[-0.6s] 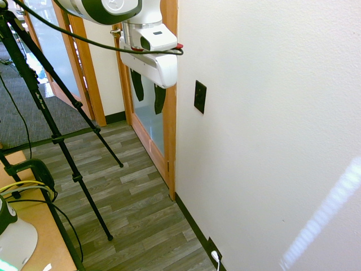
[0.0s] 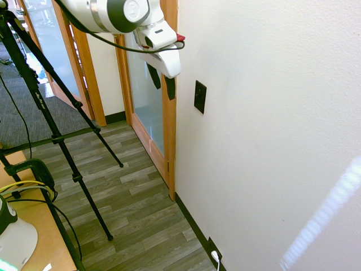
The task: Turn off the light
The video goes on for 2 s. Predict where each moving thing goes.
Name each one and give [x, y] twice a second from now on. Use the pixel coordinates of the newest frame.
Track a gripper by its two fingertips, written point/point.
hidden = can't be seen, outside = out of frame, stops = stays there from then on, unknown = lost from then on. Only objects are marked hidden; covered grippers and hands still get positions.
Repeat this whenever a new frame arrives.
gripper: [172, 97]/[160, 88] [190, 95]/[180, 86] [197, 99]/[188, 90] [198, 94]/[192, 88] [199, 95]/[197, 93]

